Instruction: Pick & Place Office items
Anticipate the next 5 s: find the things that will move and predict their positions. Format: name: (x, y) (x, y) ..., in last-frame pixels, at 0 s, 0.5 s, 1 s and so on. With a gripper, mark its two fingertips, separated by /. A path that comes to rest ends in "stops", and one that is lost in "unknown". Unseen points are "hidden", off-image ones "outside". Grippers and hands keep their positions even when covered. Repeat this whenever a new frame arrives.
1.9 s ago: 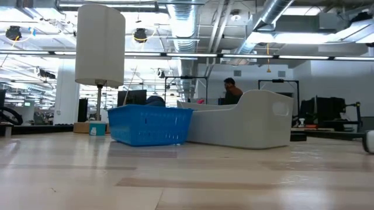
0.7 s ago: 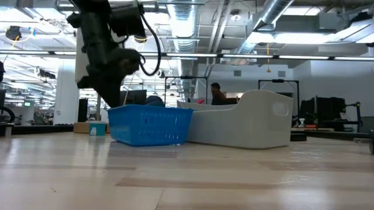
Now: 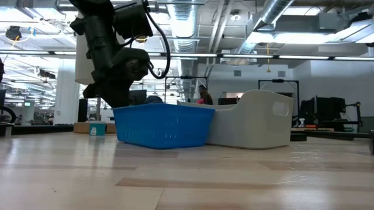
blue plastic basket: (163, 126) (171, 126) (176, 127) stops
white charger block: (373, 142) (373, 142) (373, 142) (373, 142) (373, 142) (373, 142) (373, 142) (373, 142) (373, 142) (371, 137) (369, 128)
robot's left gripper: (124, 119)/(124, 119) (134, 114)/(134, 114) (140, 110)/(140, 110) (141, 103)/(141, 103) outside outside outside outside outside outside outside

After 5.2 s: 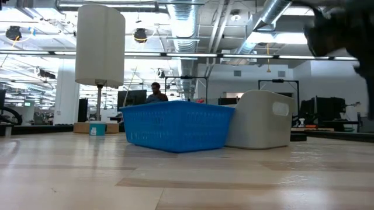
white charger block: (368, 124) (286, 7) (241, 33) hidden hidden hidden hidden hidden hidden hidden hidden
robot's right gripper: outside outside/(280, 13) (232, 33)/(240, 41) (248, 89)/(255, 92) (244, 108)/(252, 110) (242, 109)/(250, 110) (239, 108)/(254, 110) (237, 63)/(249, 68) outside/(266, 7) (282, 15)/(295, 22) (280, 39)/(291, 41)

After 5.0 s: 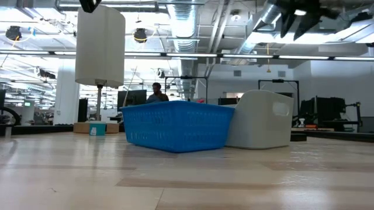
robot's right gripper: (280, 39)/(291, 41) (271, 57)/(277, 61) (260, 77)/(261, 81) (254, 84)/(252, 85) (255, 102)/(253, 104) (257, 110)/(257, 113) (265, 121)/(264, 123) (265, 128)/(264, 129) (266, 132)/(265, 133) (262, 132)/(262, 133) (263, 132)/(262, 132)

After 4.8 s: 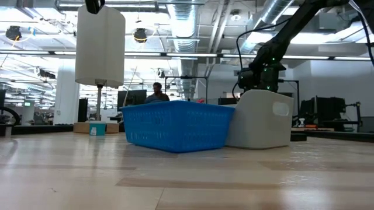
pink and white charger: hidden hidden (260, 72) (249, 71) (239, 78) (243, 99) (238, 101) (231, 99) hidden hidden hidden
robot's left gripper: outside outside outside (105, 7)/outside (101, 7)/outside (100, 6)/outside (100, 6)/outside (100, 6)/outside (99, 9)/outside (77, 57)/(81, 47) (80, 84)/(97, 77)
robot's right gripper: (263, 132)/(263, 132) (259, 122)/(259, 123) (256, 80)/(257, 83) (243, 37)/(245, 47) (235, 79)/(241, 84) (242, 101)/(248, 104) (238, 101)/(246, 105) (225, 97)/(234, 102) (224, 95)/(233, 101) (233, 85)/(241, 91) (230, 74)/(238, 81)

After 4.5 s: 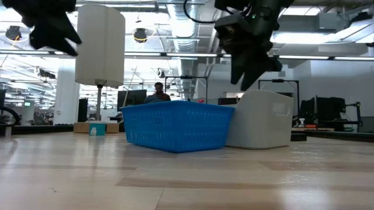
teal and white charger: (97, 128) (97, 128) (97, 128) (97, 128) (97, 128) (96, 128) (106, 115) (123, 67) (153, 49) (186, 65) (211, 72)
robot's left gripper: (77, 57)/(81, 47) (80, 84)/(97, 77) (93, 109)/(111, 109) (85, 113)/(105, 113) (84, 123)/(104, 123) (89, 130)/(103, 130) (105, 115)/(113, 113) (122, 57)/(121, 44) (153, 65)/(152, 51) (195, 75)/(198, 66) (212, 76)/(215, 67)
robot's right gripper: (233, 85)/(241, 91) (230, 74)/(238, 81) (230, 26)/(236, 35) (232, 2)/(237, 13) outside/(233, 5) outside/(232, 1) outside outside outside/(231, 1) outside/(231, 2) outside

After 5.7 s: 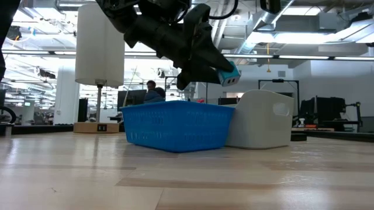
robot's left gripper: (228, 82)/(232, 73) (227, 82)/(233, 71) (232, 74)/(237, 63) (233, 72)/(239, 60) (234, 70)/(238, 63) (186, 56)/(189, 51) (117, 53)/(115, 43) (128, 51)/(127, 40) (145, 70)/(151, 65) (128, 88)/(139, 87) (140, 102)/(150, 104)

